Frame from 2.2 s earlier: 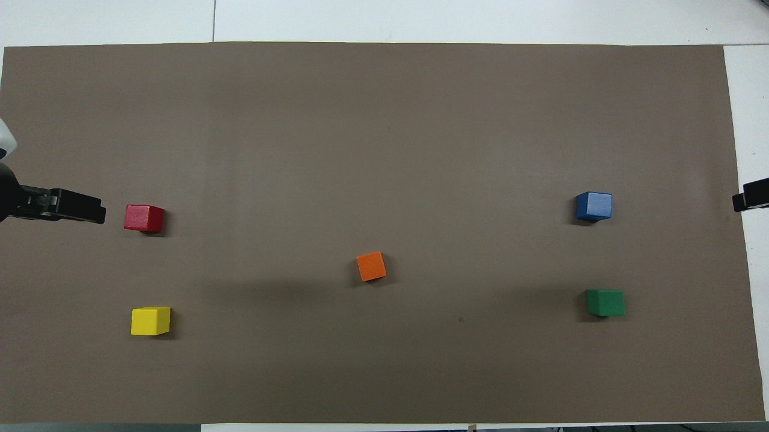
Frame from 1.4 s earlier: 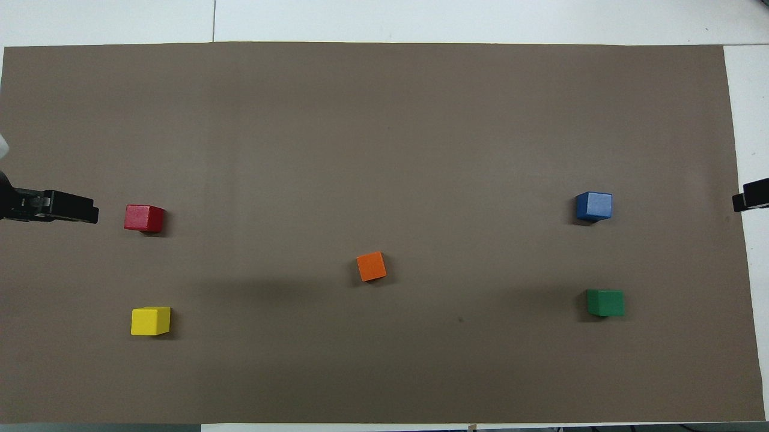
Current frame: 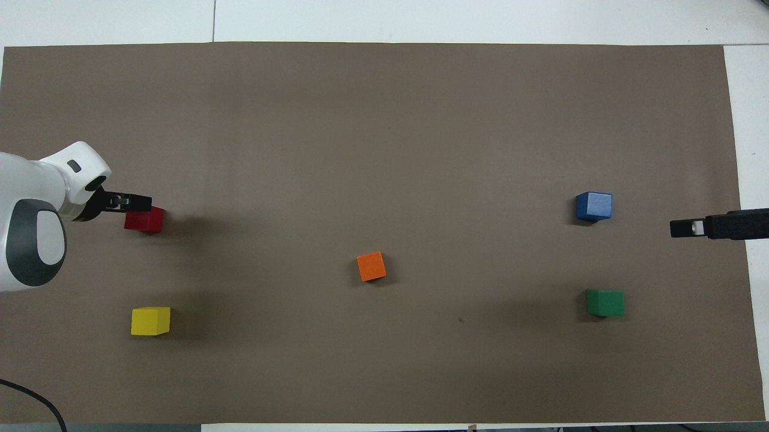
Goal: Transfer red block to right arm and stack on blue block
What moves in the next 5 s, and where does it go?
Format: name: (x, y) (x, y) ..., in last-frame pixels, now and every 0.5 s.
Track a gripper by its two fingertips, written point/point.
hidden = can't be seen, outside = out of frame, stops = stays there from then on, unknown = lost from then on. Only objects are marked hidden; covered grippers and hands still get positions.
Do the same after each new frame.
red block: (144, 218) (144, 218) (139, 219) (140, 206) (182, 181) (221, 185) (250, 202) (286, 208) (300, 208) stops
robot's left gripper: (146, 205)/(101, 203) (155, 206)/(112, 204) (149, 205)/(124, 204) (148, 187)/(122, 193) (179, 157)/(158, 180) (225, 161)/(211, 195) (242, 183)/(228, 223) (283, 187)/(270, 228) (293, 187)/(281, 228) (293, 190)/(281, 231) (297, 193)/(285, 233)
robot's right gripper: (692, 226)/(671, 228) (640, 226)/(643, 229) (582, 234)/(598, 237) (508, 239)/(537, 242) (444, 250)/(483, 251) (394, 266)/(438, 271) (364, 259)/(404, 265) (328, 235)/(364, 241) (311, 232)/(348, 240) (303, 223)/(339, 231) (301, 218)/(337, 226)

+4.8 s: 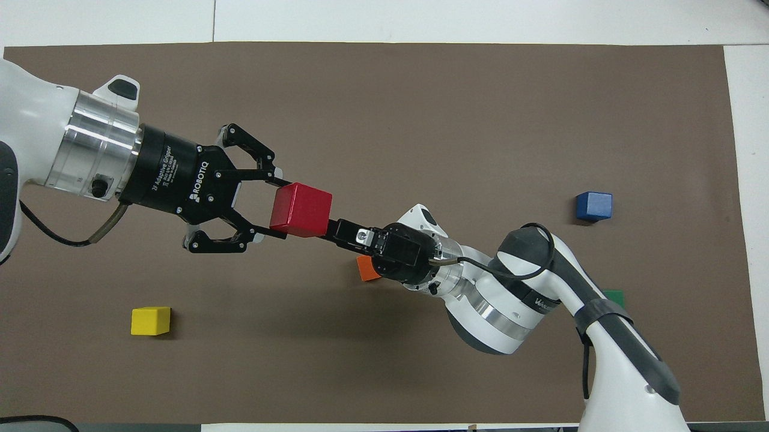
red block: (300, 211) (304, 212) (301, 212) (300, 205) (333, 196) (387, 189) (468, 191) (555, 199) (621, 198) (673, 187) (665, 175)
robot's left gripper: (294, 191)/(282, 232) (297, 193)/(285, 233) (296, 191)/(283, 233) (301, 178)/(280, 248) (299, 177)/(278, 247) (276, 176)/(256, 246) (232, 176)/(205, 238) (179, 165)/(141, 217) (128, 169)/(75, 198) (98, 179)/(37, 186) (91, 177)/(27, 178)
robot's right gripper: (302, 220)/(338, 228) (295, 217)/(315, 222) (293, 215)/(313, 221) (290, 211)/(310, 217) (319, 197)/(335, 202) (378, 186)/(393, 189) (456, 186)/(465, 190) (549, 197)/(553, 203) (622, 195)/(615, 203) (690, 184)/(669, 189) (677, 173)/(647, 174)

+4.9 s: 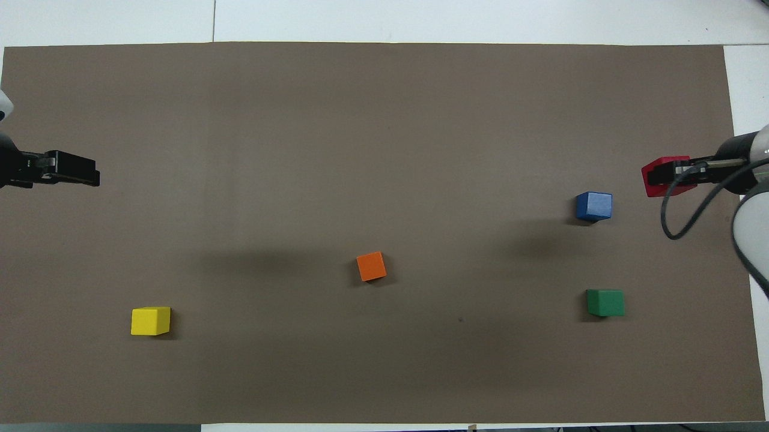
red block: (668, 176) (644, 168) (619, 180) (605, 190) (602, 194) stops
robot's left gripper: (92, 177)/(29, 180) (89, 171)/(25, 172) (89, 171)/(25, 172) (92, 169)/(28, 169) (101, 169)/(37, 168) (85, 163)/(17, 163) (94, 169)/(28, 168) (95, 177)/(30, 176) (97, 186)/(32, 185) (103, 188)/(38, 187) (97, 188)/(32, 188)
robot's right gripper: (683, 176)/(653, 177) (661, 166)/(631, 165) (628, 177)/(601, 175) (617, 190)/(591, 188) (614, 194)/(588, 192) (624, 198)/(582, 193) (633, 193)/(588, 188) (711, 161)/(654, 160) (751, 193)/(686, 193) outside/(707, 218) outside/(709, 197)

